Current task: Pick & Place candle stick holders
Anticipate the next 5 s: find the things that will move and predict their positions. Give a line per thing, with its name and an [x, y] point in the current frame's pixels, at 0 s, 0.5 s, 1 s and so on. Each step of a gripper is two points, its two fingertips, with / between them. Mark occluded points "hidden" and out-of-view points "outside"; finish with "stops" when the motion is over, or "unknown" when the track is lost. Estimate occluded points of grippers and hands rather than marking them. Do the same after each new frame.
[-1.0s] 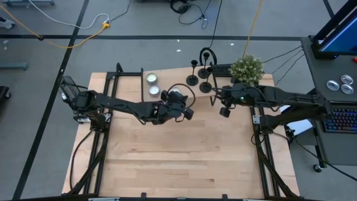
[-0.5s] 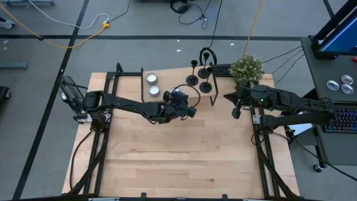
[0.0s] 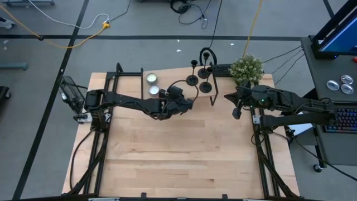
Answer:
robot's left gripper: [182, 90]/[182, 90] [177, 84]/[178, 84] [181, 71]/[181, 71] [184, 83]/[184, 83] [180, 85]/[180, 85] [175, 85]/[175, 85] [173, 79]/[173, 79] [152, 82]/[152, 82] [142, 101]/[142, 101] [138, 117]/[138, 117] [142, 118]/[142, 118]
robot's right gripper: [224, 96]/[224, 96] [224, 96]/[224, 96] [224, 96]/[224, 96] [224, 96]/[224, 96] [224, 96]/[224, 96] [224, 96]/[224, 96] [224, 96]/[224, 96] [228, 97]/[228, 97] [234, 102]/[234, 102] [230, 109]/[230, 109] [230, 111]/[230, 111]

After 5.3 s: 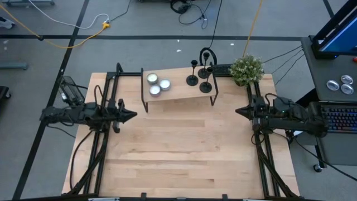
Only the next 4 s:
robot's right gripper: [235, 111]/[235, 111] [227, 113]/[227, 113] [223, 116]/[223, 116] [222, 116]/[222, 116] [224, 111]/[224, 111] stops

